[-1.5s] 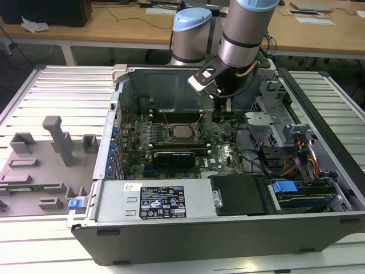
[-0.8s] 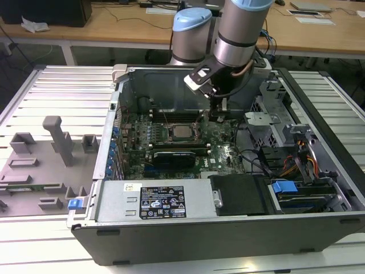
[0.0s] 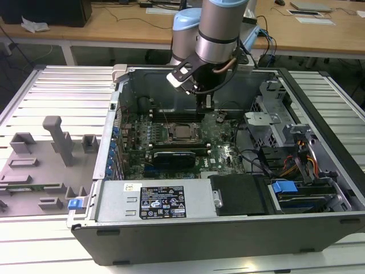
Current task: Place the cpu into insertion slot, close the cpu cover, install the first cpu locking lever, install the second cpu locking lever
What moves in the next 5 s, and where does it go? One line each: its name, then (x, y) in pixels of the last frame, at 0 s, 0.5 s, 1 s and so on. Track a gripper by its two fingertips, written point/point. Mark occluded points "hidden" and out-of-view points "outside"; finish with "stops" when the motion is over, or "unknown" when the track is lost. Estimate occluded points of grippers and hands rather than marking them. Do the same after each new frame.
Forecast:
gripper: (199, 118)/(199, 118) (196, 118)/(196, 118) (192, 120)/(192, 120) (188, 122)/(188, 122) (186, 123)/(186, 123) stops

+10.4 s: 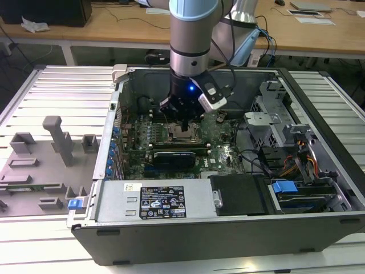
gripper: (185, 129)/(184, 129) (184, 130)/(184, 130) (180, 130)/(180, 131) (178, 131)/(177, 131) (174, 131)/(174, 131) (173, 134)/(173, 134) (173, 134)/(173, 134) (174, 134)/(174, 134) (174, 134)/(174, 134) (174, 132)/(174, 132) (175, 129)/(174, 129)

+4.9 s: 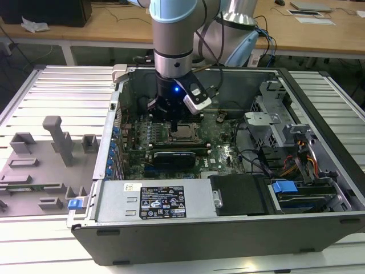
gripper: (175, 130)/(174, 130) (178, 129)/(177, 129) (185, 130)/(185, 130) (187, 129)/(186, 129) (187, 125)/(187, 125) (187, 124)/(187, 124) (187, 124)/(187, 124) (187, 124)/(187, 124) (181, 124)/(181, 124) (175, 123)/(175, 123) (169, 123)/(169, 123)

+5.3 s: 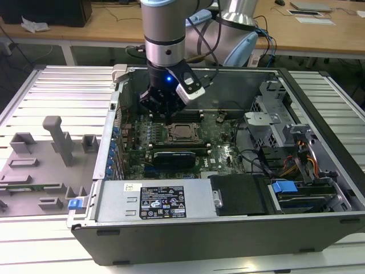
thin metal CPU locking lever: (164, 114) (164, 114) (164, 114) (164, 114) (164, 114) (164, 114) (164, 114) (164, 114) (165, 114) (170, 115) (180, 118)
gripper: (169, 123)/(169, 123) (169, 122)/(169, 122) (169, 121)/(169, 121) (167, 121)/(167, 121) (162, 120)/(162, 120) (160, 116)/(160, 116) (159, 112)/(158, 112) (158, 108)/(158, 108) (159, 108)/(159, 108) (165, 108)/(165, 108) (173, 108)/(173, 108)

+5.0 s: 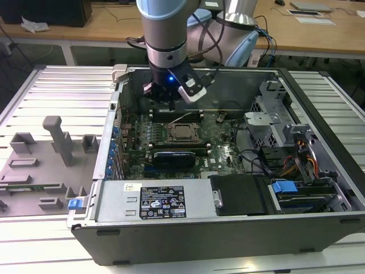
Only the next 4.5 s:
gripper: (173, 108)/(173, 108) (180, 109)/(180, 109) (180, 109)/(180, 109) (182, 110)/(182, 110) (182, 112)/(181, 112) (182, 113)/(182, 114) stops

